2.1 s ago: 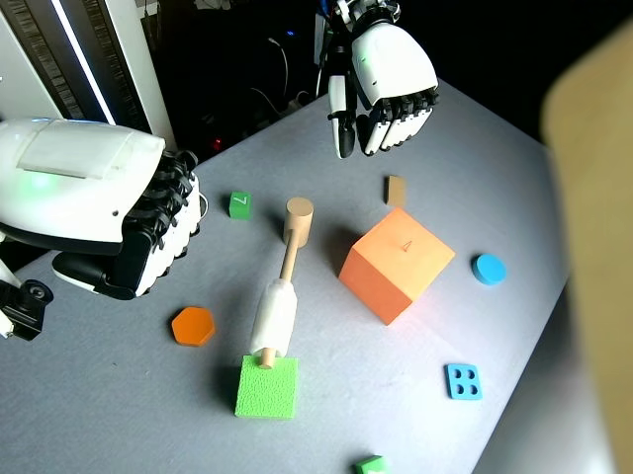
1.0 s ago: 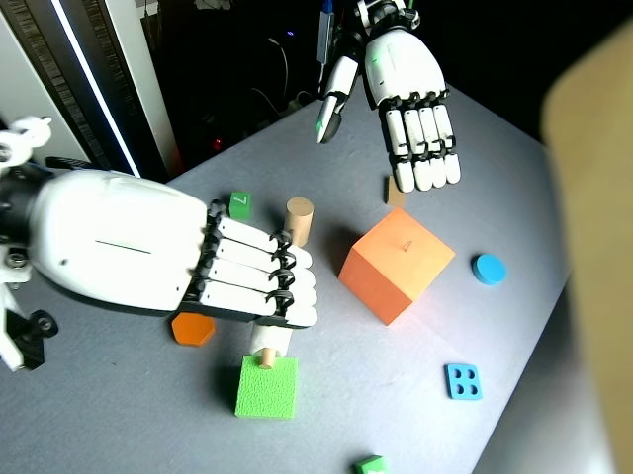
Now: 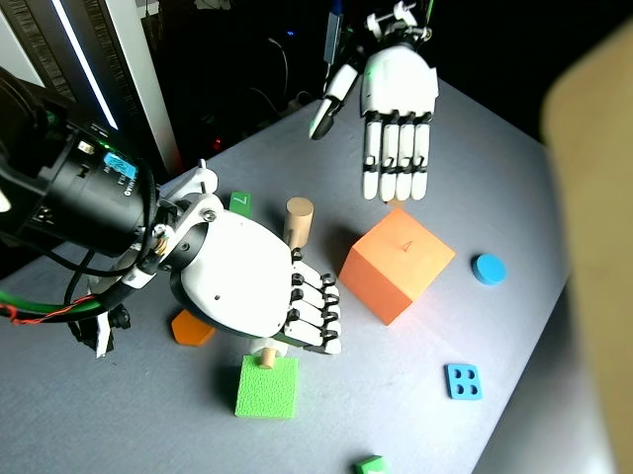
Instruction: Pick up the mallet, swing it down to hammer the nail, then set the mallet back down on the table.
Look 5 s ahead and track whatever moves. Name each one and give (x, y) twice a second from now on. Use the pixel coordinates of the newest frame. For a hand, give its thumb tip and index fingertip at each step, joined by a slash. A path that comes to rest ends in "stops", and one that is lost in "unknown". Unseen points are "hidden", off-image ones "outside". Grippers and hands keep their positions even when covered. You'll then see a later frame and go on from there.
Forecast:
wooden mallet with white grip: (281, 287) (281, 287) (281, 287) (281, 287) (281, 287) (281, 287) (281, 287) (286, 287) (288, 285) (272, 284) (257, 278)
left robot hand: (247, 252)/(333, 290) (263, 257)/(343, 292) (265, 263)/(345, 294) (265, 271)/(343, 303) (263, 276)/(339, 309) (263, 276)/(339, 309) (262, 280)/(336, 313) (269, 282)/(322, 305) (275, 280)/(306, 294) (265, 274)/(287, 288) (253, 265)/(272, 280)
right robot hand: (314, 137)/(370, 198) (310, 145)/(361, 205) (315, 151)/(367, 210) (318, 155)/(370, 215) (319, 160)/(373, 220) (319, 164)/(373, 223) stops

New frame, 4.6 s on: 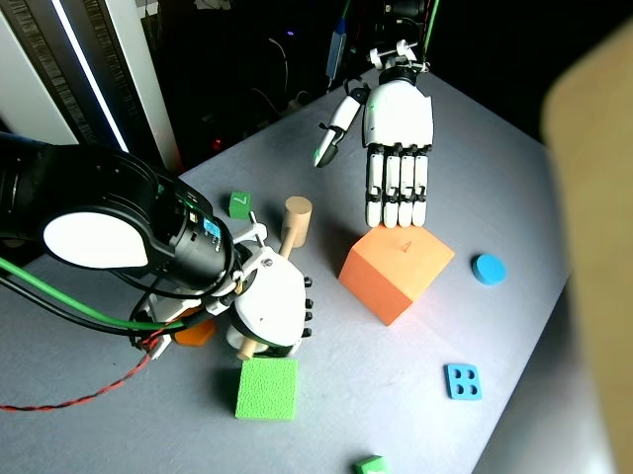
wooden mallet with white grip: (269, 283) (254, 277) (234, 274) (231, 275) (286, 263) (344, 250) (345, 264) (350, 268) (356, 282) (344, 299) (353, 300)
left robot hand: (263, 273)/(283, 287) (250, 263)/(269, 279) (233, 256)/(253, 272) (232, 250)/(258, 269) (288, 234)/(321, 256) (342, 221)/(377, 242) (342, 236)/(373, 253) (342, 237)/(377, 264) (345, 251)/(381, 279) (330, 267)/(367, 296) (340, 266)/(377, 296)

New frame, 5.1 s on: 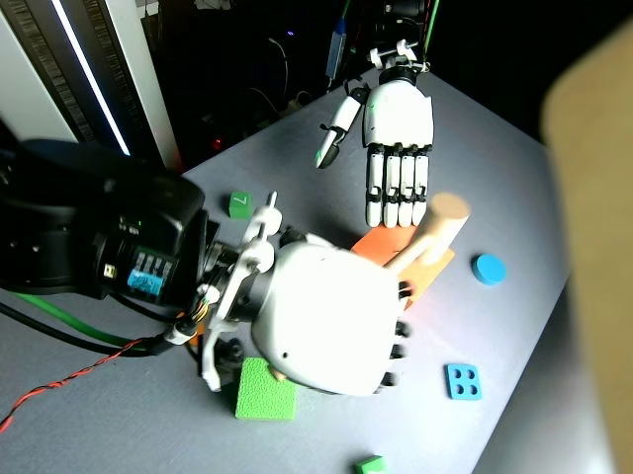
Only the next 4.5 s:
wooden mallet with white grip: (358, 299) (289, 273) (264, 253) (291, 250) (295, 257) (298, 268) (299, 274) stops
left robot hand: (344, 265)/(382, 295) (286, 245)/(313, 266) (267, 230)/(286, 245) (291, 229)/(311, 242) (286, 233)/(325, 253) (280, 237)/(336, 266) (265, 230)/(336, 262) (226, 238)/(303, 274) (197, 251)/(253, 282) (194, 251)/(220, 265)
right robot hand: (318, 166)/(373, 225) (318, 166)/(373, 225) (319, 166)/(374, 226) (327, 165)/(387, 224) (349, 157)/(421, 213) (356, 151)/(434, 206) (350, 149)/(427, 204) (347, 150)/(410, 206) (346, 152)/(394, 195) (343, 153)/(388, 171)

